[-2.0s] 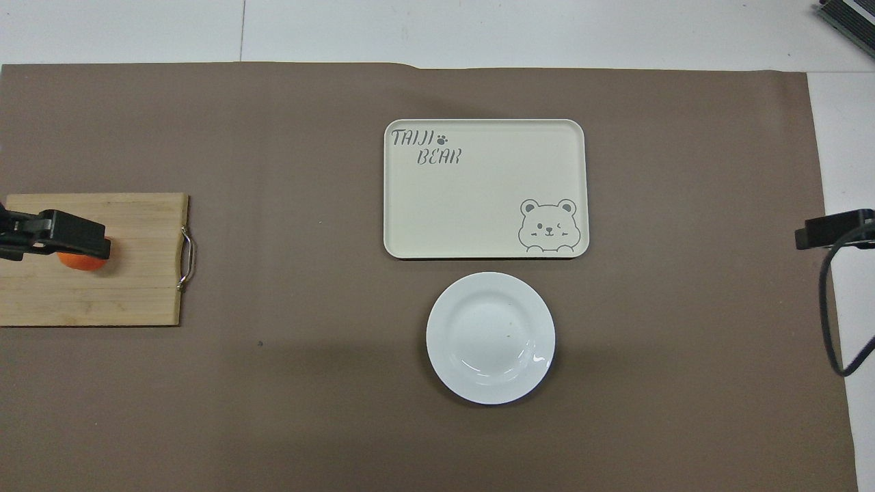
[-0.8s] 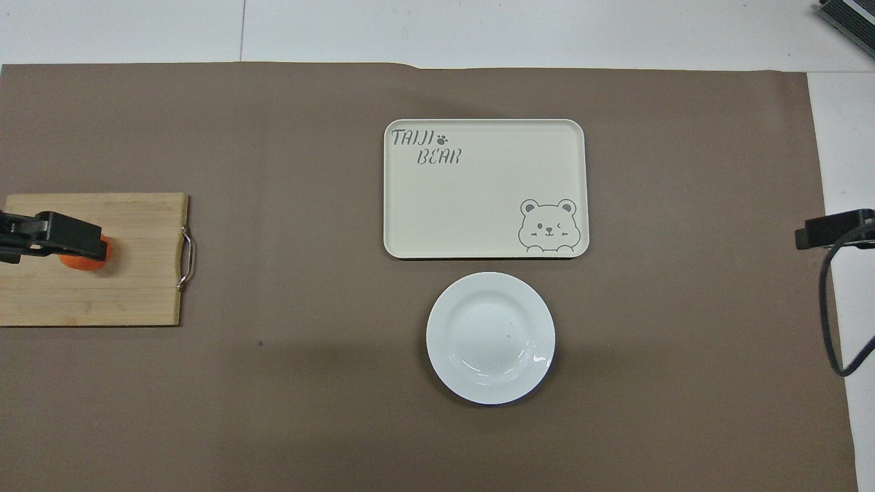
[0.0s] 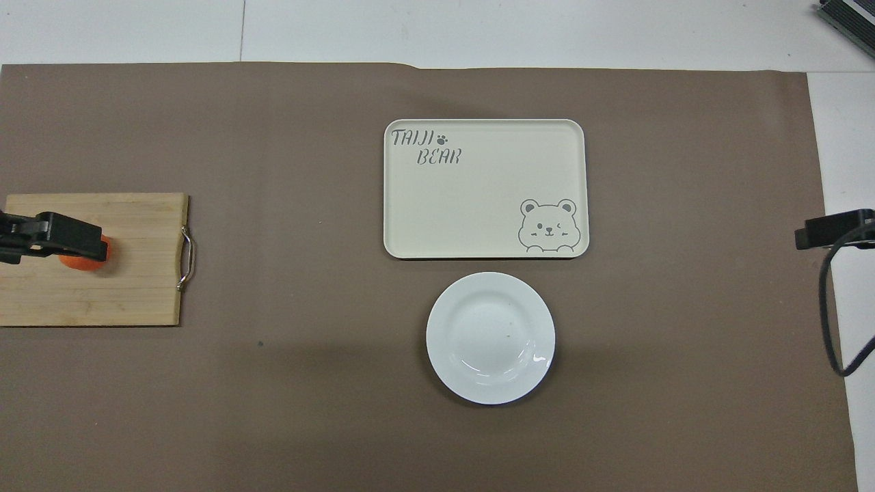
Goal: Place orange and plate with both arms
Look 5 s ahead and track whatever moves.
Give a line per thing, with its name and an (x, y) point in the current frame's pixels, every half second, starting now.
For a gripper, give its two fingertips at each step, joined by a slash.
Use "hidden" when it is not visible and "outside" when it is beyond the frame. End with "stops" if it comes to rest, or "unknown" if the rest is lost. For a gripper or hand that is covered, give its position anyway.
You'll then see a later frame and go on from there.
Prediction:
orange: (83, 249) (83, 249) (83, 249) (83, 249) (83, 249) (83, 249) (83, 249) (79, 244) (47, 222) (57, 216) (128, 209)
robot's left gripper: (97, 251)/(17, 254) (98, 252)/(18, 255) (64, 249)/outside (15, 243)/outside (45, 245)/outside (99, 256)/(49, 253) (108, 254)/(68, 252) (99, 242)/(59, 240) (73, 229)/(28, 228) (84, 223)/(35, 221) (165, 215)/(117, 214)

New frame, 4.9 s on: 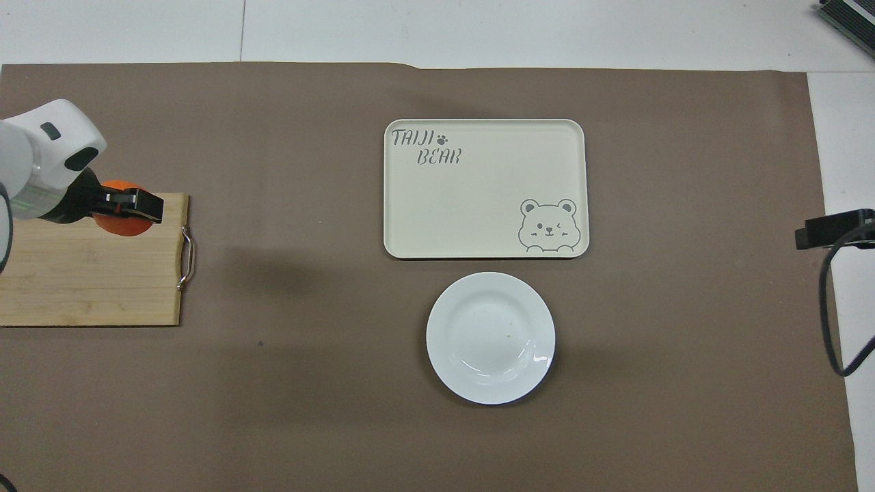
orange: (123, 209) (173, 213) (243, 224) hidden hidden hidden hidden hidden (498, 353) stops
robot's left gripper: (154, 215)/(106, 214) (247, 223)/(198, 222) (343, 258)/(295, 258) (437, 296)/(393, 298) (487, 317)/(445, 321) (513, 346)/(474, 351) (517, 338)/(467, 344) (470, 288)/(418, 298) (364, 222)/(311, 231) (239, 210)/(181, 211) (140, 226)/(69, 223)
robot's right gripper: outside/(804, 239) outside/(804, 239) outside/(804, 239) outside/(804, 239) outside/(804, 239) outside/(804, 239) outside/(804, 239) outside/(804, 239) outside/(801, 239) (772, 244)/(707, 250) (646, 267)/(600, 273)

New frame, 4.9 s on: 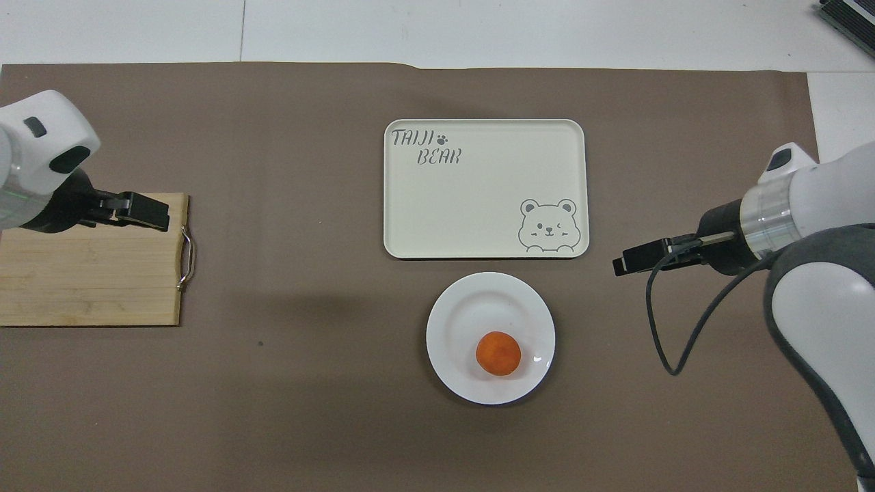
orange: (498, 353) (498, 353) (498, 353) (498, 353) (498, 353) (495, 354) (467, 345) (450, 298) (444, 217) (438, 184) (451, 168)
white round plate: (491, 338) (491, 338) (491, 338) (491, 338) (491, 338) (488, 339) (480, 333) (469, 303) (461, 246) (463, 193) (477, 177)
robot's left gripper: (151, 224)/(82, 221) (100, 229)/(22, 225) stops
robot's right gripper: (658, 263)/(610, 269) (601, 284)/(567, 293) (573, 305)/(545, 309) (558, 314)/(534, 316) (551, 330)/(528, 329) (534, 336)/(523, 335) (525, 333)/(524, 333) (514, 304)/(513, 304) (511, 252)/(510, 252) (513, 194)/(512, 193) (524, 189)/(522, 188)

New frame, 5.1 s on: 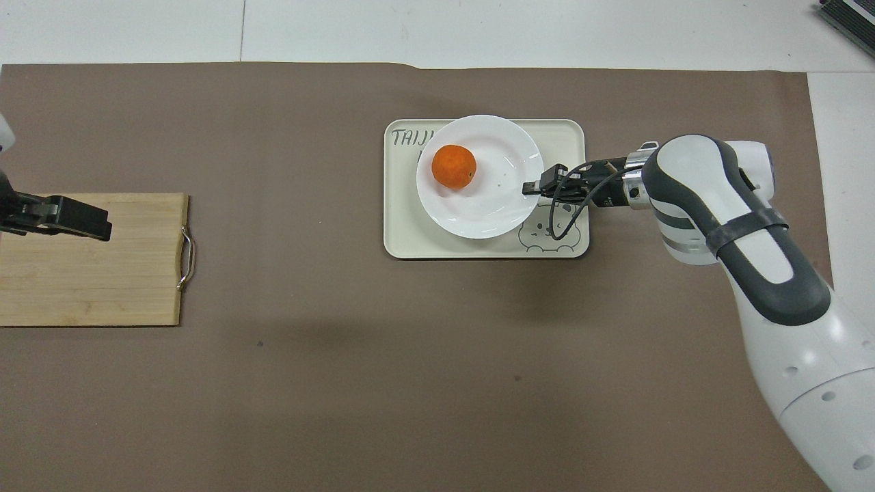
robot's right gripper: (526, 189)/(525, 188) (526, 196)/(524, 195) (549, 197)/(529, 187) (601, 181)/(566, 182) (669, 187)/(620, 182) (752, 209)/(694, 201) (817, 228)/(748, 221) (867, 242)/(790, 232) outside/(796, 255) (842, 267)/(763, 256) outside/(804, 256)

